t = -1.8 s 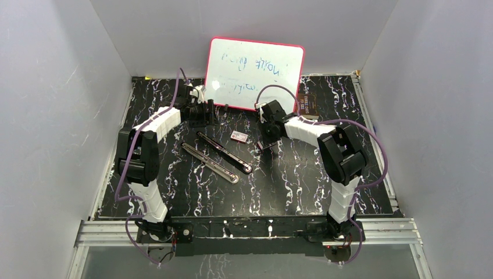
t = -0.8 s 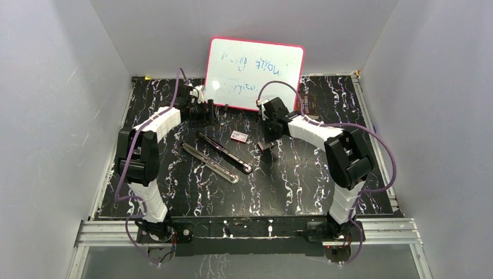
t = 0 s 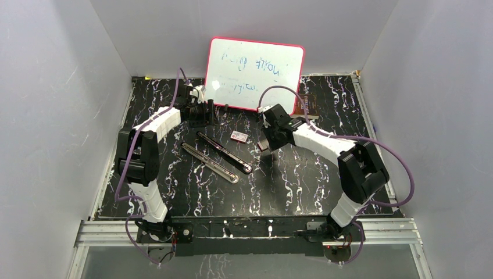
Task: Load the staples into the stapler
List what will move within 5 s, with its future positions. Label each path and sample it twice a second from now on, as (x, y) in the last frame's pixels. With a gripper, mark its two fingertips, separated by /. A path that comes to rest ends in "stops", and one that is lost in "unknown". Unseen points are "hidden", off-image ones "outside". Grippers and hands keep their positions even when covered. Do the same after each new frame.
silver staple strip: (273, 151) (277, 166) (278, 165) (279, 164) (280, 163) (280, 163) (280, 163) (280, 163) (281, 162) (281, 164) (282, 167)
silver staple strip: (269, 152) (274, 167) stops
silver staple strip: (265, 153) (270, 165) stops
robot's left gripper: (206, 126)/(219, 124) (206, 126)/(219, 124) (206, 126)/(219, 124) (206, 126)/(219, 124) (206, 126)/(219, 124) (208, 128)/(221, 126) (209, 129)/(221, 127) (209, 129)/(221, 127) (209, 128)/(221, 127) (213, 119)/(226, 116) (216, 114)/(228, 111)
robot's right gripper: (271, 147)/(273, 146) (274, 162)/(276, 161) (272, 165)/(276, 163) (271, 159)/(276, 157) (283, 157)/(288, 156) (285, 156)/(291, 155) (284, 159)/(288, 158) (284, 162)/(286, 162) (285, 162)/(285, 162) (284, 156)/(284, 156) (280, 144)/(280, 144)

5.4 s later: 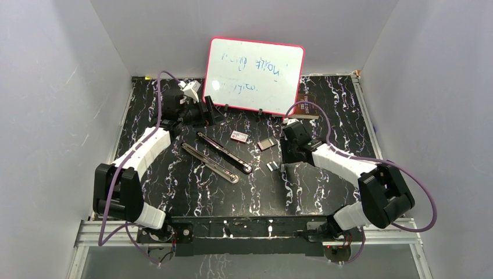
silver staple strip: (283, 168) hidden hidden hidden hidden hidden (246, 139) (245, 134) (243, 130) stops
robot's left gripper: (213, 120)/(226, 118) (213, 122)/(226, 120) (213, 123)/(226, 120) (213, 123)/(226, 121) (213, 123)/(226, 121) (216, 116)/(228, 114) (224, 109)/(229, 117) (236, 124)/(235, 137) (239, 126)/(239, 136) (243, 129)/(242, 137) (244, 130)/(244, 134)
robot's right gripper: (283, 159)/(288, 158) (278, 165)/(286, 164) (279, 168)/(287, 167) (282, 169)/(287, 169) (284, 169)/(286, 169) (277, 153)/(279, 153) (249, 144)/(251, 143) (245, 133)/(245, 132) (243, 135)/(243, 133) stops

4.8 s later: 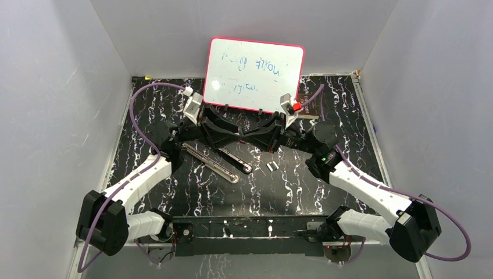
silver staple strip: (241, 132) (241, 132) hidden hidden hidden hidden hidden (242, 192) stops
robot's left gripper: (244, 130)/(243, 136) (244, 130)/(244, 134) (245, 131)/(244, 134) (255, 153)/(255, 156) (243, 196)/(244, 199) (243, 192)/(243, 195) (243, 189)/(244, 197) (236, 137)/(243, 145) (218, 134)/(230, 138) stops
robot's right gripper: (241, 135)/(242, 134) (241, 135)/(242, 134) (251, 143)/(254, 130) (288, 112)/(302, 112) (306, 109)/(319, 112) (301, 111)/(314, 114) (297, 112)/(311, 115) (286, 119)/(299, 119) (279, 155)/(287, 153) (271, 164)/(277, 163) (274, 165)/(281, 163)

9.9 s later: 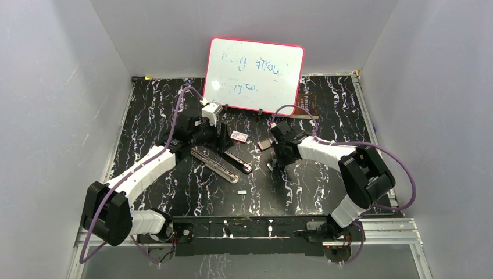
silver staple strip: (274, 163) hidden hidden (255, 130) (251, 136) (250, 137) (250, 135) (250, 135) hidden hidden hidden
robot's left gripper: (222, 139)/(234, 143) (224, 133)/(236, 137) (229, 124)/(237, 135) (234, 121)/(236, 137) (248, 126)/(248, 141) (252, 130)/(252, 142) (253, 134)/(252, 139) (253, 135)/(252, 138) (250, 139)/(250, 142) (237, 156)/(238, 159) (229, 173)/(229, 176)
robot's right gripper: (280, 165)/(283, 164) (283, 152)/(285, 152) (266, 129)/(268, 128) (253, 136)/(253, 134) (251, 141)/(251, 139) (251, 141)/(251, 139) (251, 141)/(251, 138) (251, 142)/(251, 136) (261, 134)/(266, 120) (281, 115)/(294, 112) (279, 118)/(292, 116)

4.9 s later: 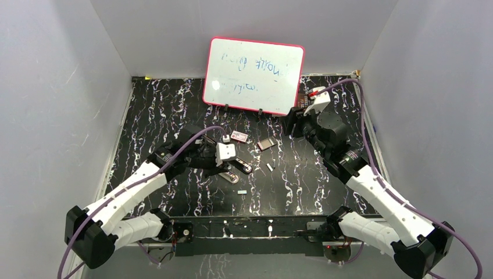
robot's left gripper: (229, 168)/(230, 170) (229, 185)/(229, 187) (229, 190)/(229, 193) (230, 193)/(229, 195) (233, 183)/(233, 191) (235, 154)/(245, 171) (232, 149)/(246, 165) stops
robot's right gripper: (280, 117)/(293, 114) (277, 121)/(290, 118) (277, 121)/(290, 119) (277, 123)/(291, 120) (278, 125)/(291, 122) (276, 144)/(289, 143) (273, 155)/(284, 157) (270, 161)/(279, 164) (271, 163)/(277, 165) stops

